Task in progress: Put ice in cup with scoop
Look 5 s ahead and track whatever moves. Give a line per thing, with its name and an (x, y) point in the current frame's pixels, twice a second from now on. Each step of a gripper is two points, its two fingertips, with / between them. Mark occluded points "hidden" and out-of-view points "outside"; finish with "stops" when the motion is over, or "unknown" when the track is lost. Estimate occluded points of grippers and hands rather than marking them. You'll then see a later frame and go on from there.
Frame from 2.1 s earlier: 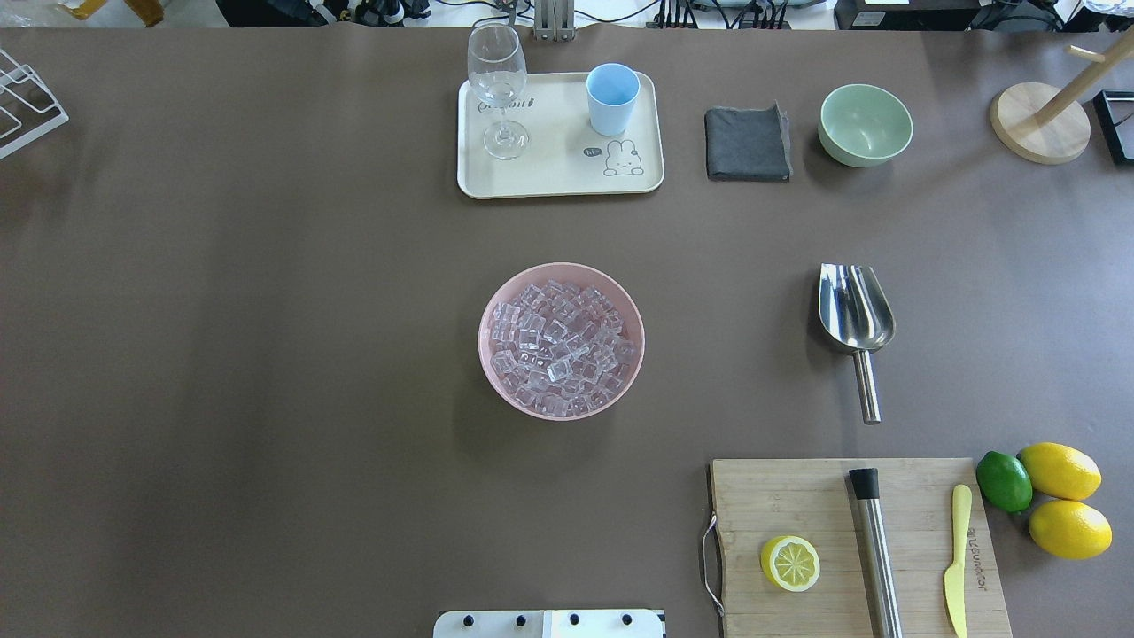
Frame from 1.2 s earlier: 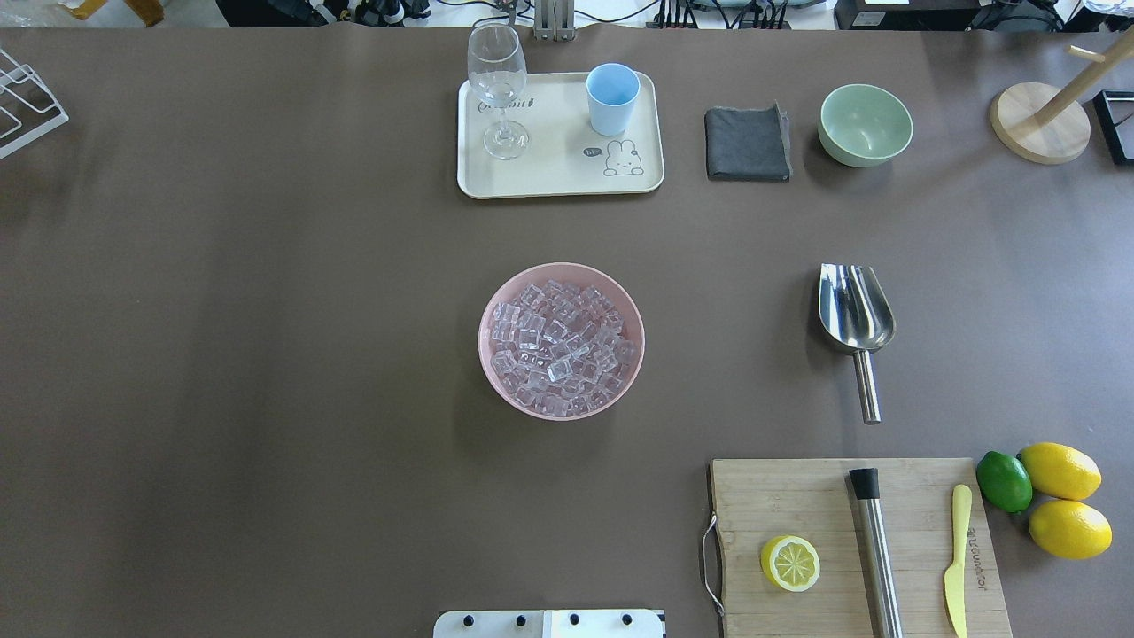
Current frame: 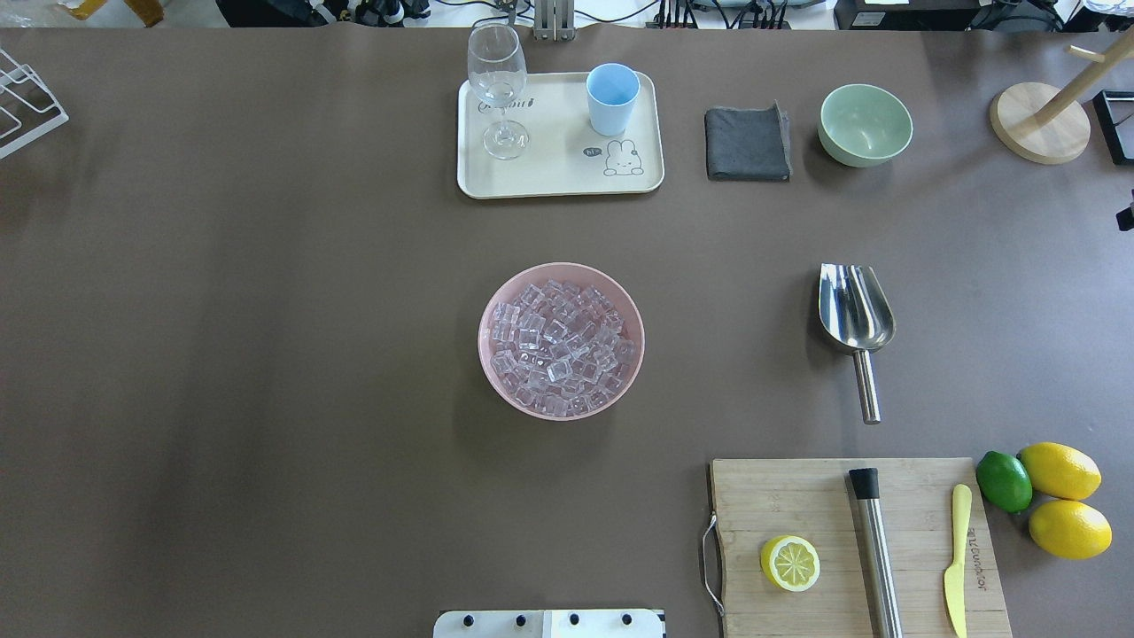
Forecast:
metal scoop: (858, 330) (858, 330) (858, 330) (858, 330) (858, 330) (858, 330) (858, 330) (858, 330) (857, 329) (861, 297) (876, 230)
robot's left gripper: outside outside outside/(1, 262) (166, 264)/(198, 307) (286, 312)/(305, 363) (343, 301)/(355, 358) (407, 306)/(409, 366) (438, 305)/(435, 366) (465, 310)/(459, 371) (470, 310)/(466, 372) (477, 306)/(476, 367)
robot's right gripper: (1104, 231)/outside (988, 244)/(1052, 261) (869, 321)/(933, 336) (830, 370)/(896, 381) (814, 415)/(880, 421) (822, 405)/(890, 412) (823, 388)/(890, 395) (823, 393)/(886, 400) (843, 404)/(859, 405) (843, 381)/(859, 383) (876, 318)/(891, 316)

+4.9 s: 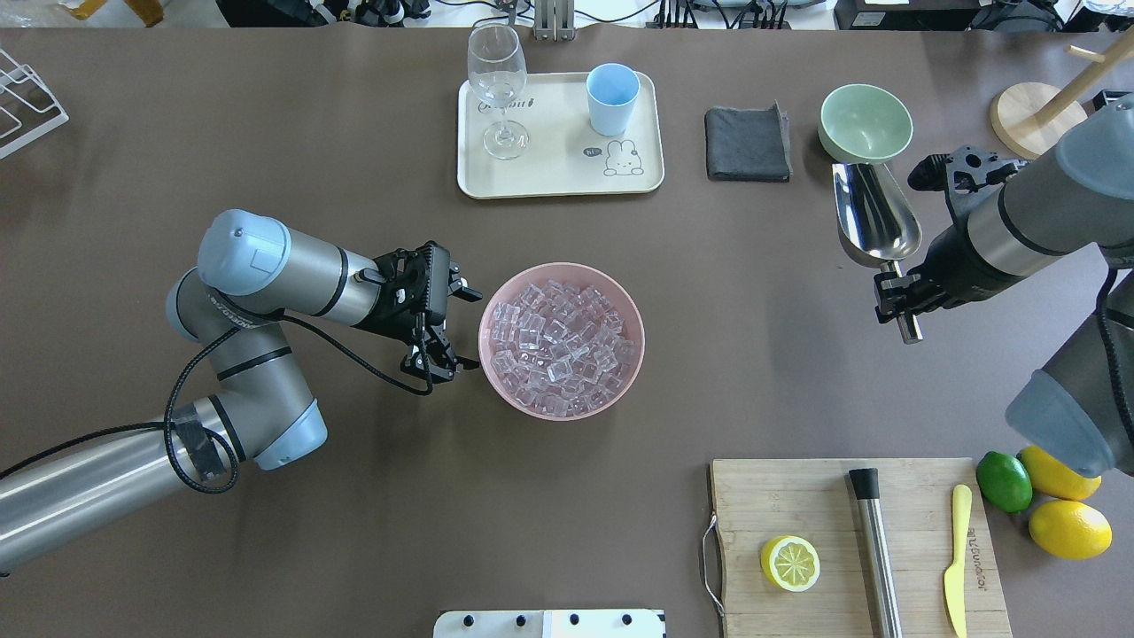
metal scoop: (881, 234) (852, 214) (815, 233) (778, 254) (735, 301) (725, 300) (691, 295) (671, 299) (660, 308) (649, 317) (639, 320)
robot's left gripper: (477, 306)/(475, 367) (484, 312)/(483, 374) (492, 317)/(491, 379) (496, 317)/(495, 380) stops
robot's right gripper: (871, 325)/(887, 324) (895, 295)/(908, 286) (911, 277)/(917, 262) (888, 271)/(889, 254) (847, 295)/(844, 277) (810, 302)/(808, 285) (781, 294)/(779, 278) (762, 308)/(761, 291) (753, 324)/(752, 307) (745, 328)/(745, 312) (732, 333)/(732, 317)

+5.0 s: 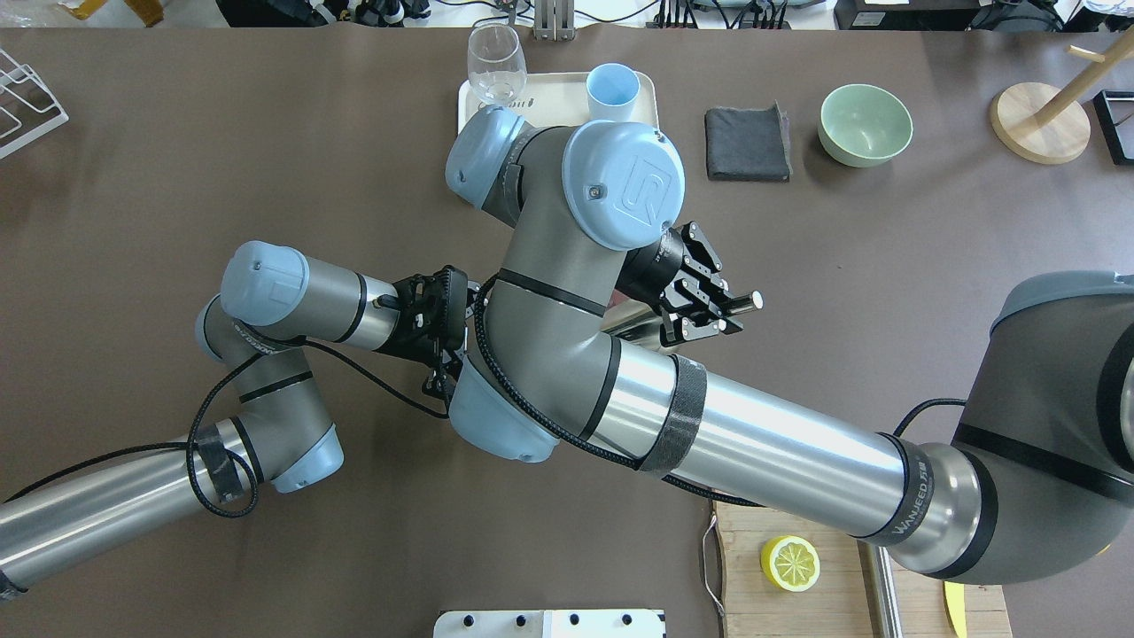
metal scoop: (638, 321) (626, 321) (613, 319) (603, 320) (597, 323) (594, 323) (597, 323) (603, 322) (607, 318) (604, 314) (597, 300)
pink bowl of ice: (565, 342) hidden hidden (565, 337) (566, 334) (567, 331) (567, 328) stops
clear ice cube: hidden hidden hidden hidden hidden hidden hidden (524, 281) (524, 276) (521, 271) (504, 250)
robot's left gripper: (499, 323)/(498, 386) (499, 323)/(498, 386) (498, 324)/(497, 386) (498, 324)/(497, 386) (498, 324)/(497, 386) (498, 323)/(496, 385) (497, 321)/(496, 383) (501, 317)/(500, 378) (499, 307)/(499, 367) (501, 298)/(501, 358) (503, 297)/(502, 357)
robot's right gripper: (730, 333)/(731, 317) (717, 331)/(718, 315) (709, 329)/(710, 313) (693, 328)/(694, 313) (679, 334)/(681, 319) (671, 336)/(674, 321) (678, 341)/(682, 325) (677, 344)/(681, 328) (677, 345)/(682, 330) (673, 344)/(678, 329) (667, 340)/(673, 325)

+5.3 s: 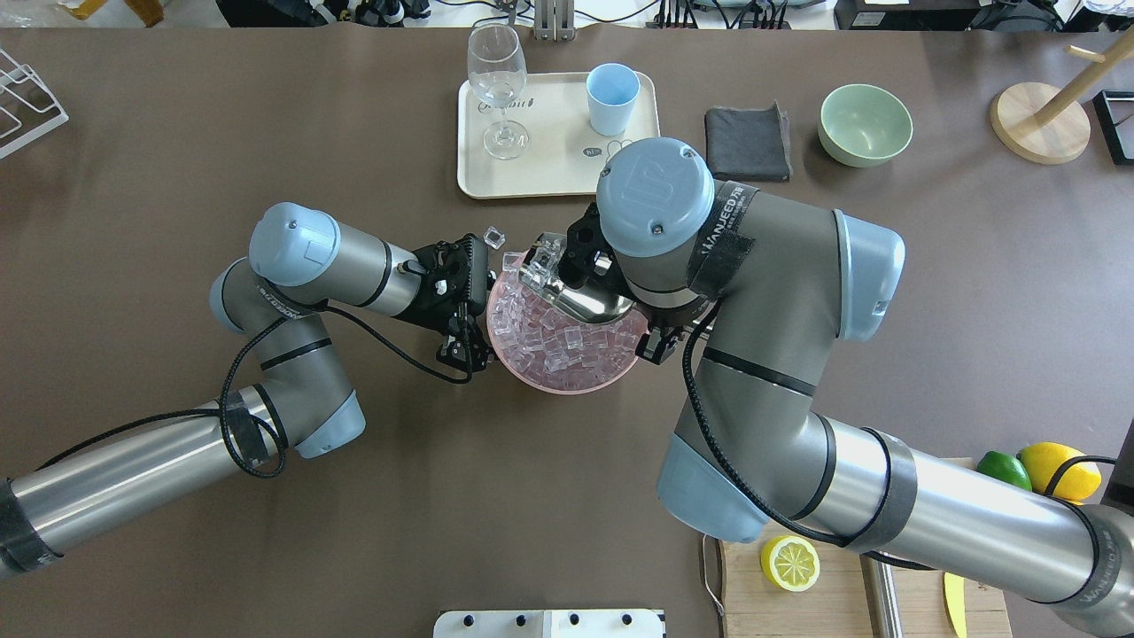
metal scoop: (592, 291) (609, 260) (642, 200) (684, 152) (703, 129) (700, 112) (694, 103) (685, 103) (677, 102) (675, 84) (667, 82)
robot's left gripper: (503, 297)/(503, 357) (502, 296)/(502, 356) (480, 270)/(478, 330) (458, 253)/(452, 312) (395, 227)/(389, 286) (317, 196)/(320, 251) (234, 167)/(262, 208) (148, 136)/(189, 173) (19, 112)/(76, 147) outside outside
robot's right gripper: (671, 340)/(678, 325) (675, 328)/(683, 314) (699, 287)/(710, 273) (720, 233)/(733, 222) (755, 218)/(768, 209) (743, 188)/(757, 181) (706, 170)/(720, 163) (697, 184)/(712, 178) (702, 169)/(718, 164) (697, 138)/(713, 133) (692, 139)/(708, 133)

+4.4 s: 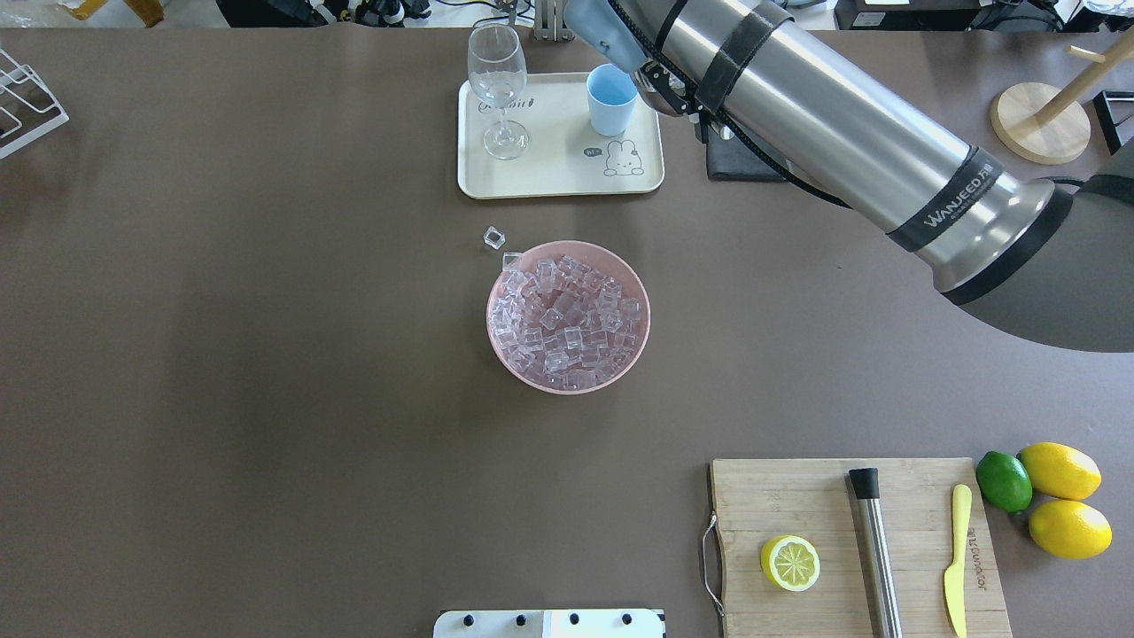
metal scoop: (677, 85) (670, 82) (657, 82) (653, 84) (649, 88) (653, 69) (659, 42) (713, 31) (846, 50) (861, 150) (876, 250)
robot's right gripper: (698, 142)/(714, 137) (695, 138)/(711, 132) (679, 140)/(694, 134) (670, 151)/(685, 145) (675, 151)/(690, 145) (668, 146)/(683, 140) (668, 104)/(684, 97) (724, 73)/(741, 68) (857, 133)/(876, 129) (908, 266)/(927, 262) (903, 339)/(920, 335)

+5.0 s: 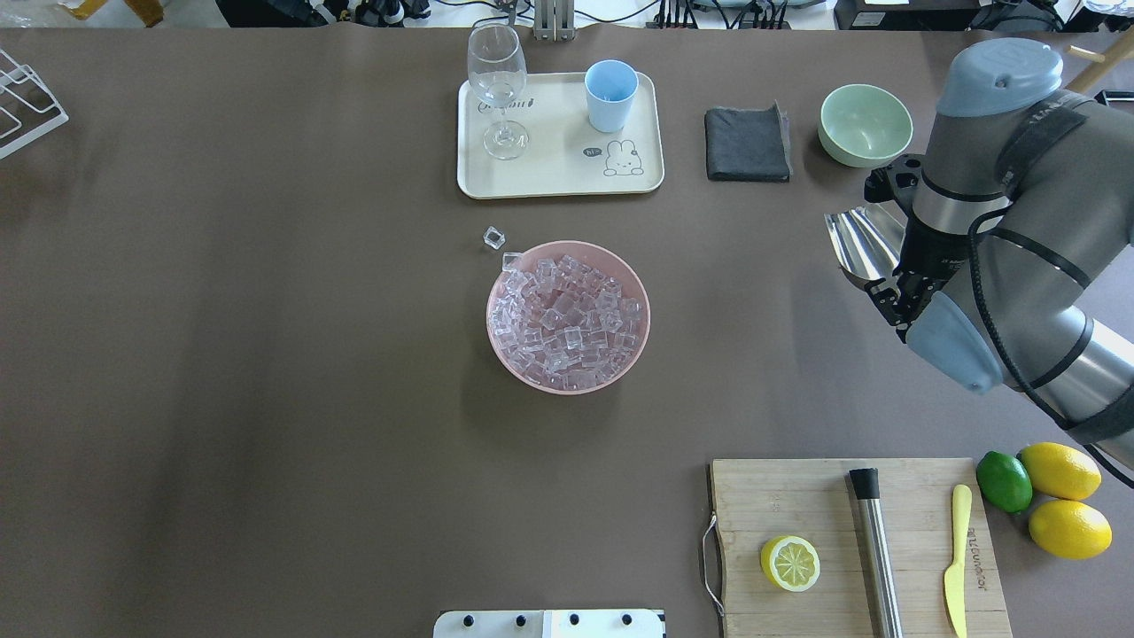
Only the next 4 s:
metal scoop: (877, 259) (869, 272) (860, 284) (852, 296) stops
robot's right gripper: (901, 341)/(917, 337) (874, 352)/(889, 349) (862, 368)/(877, 365) (854, 360)/(889, 354) (890, 274)/(962, 268) (1123, 169)/outside outside outside outside

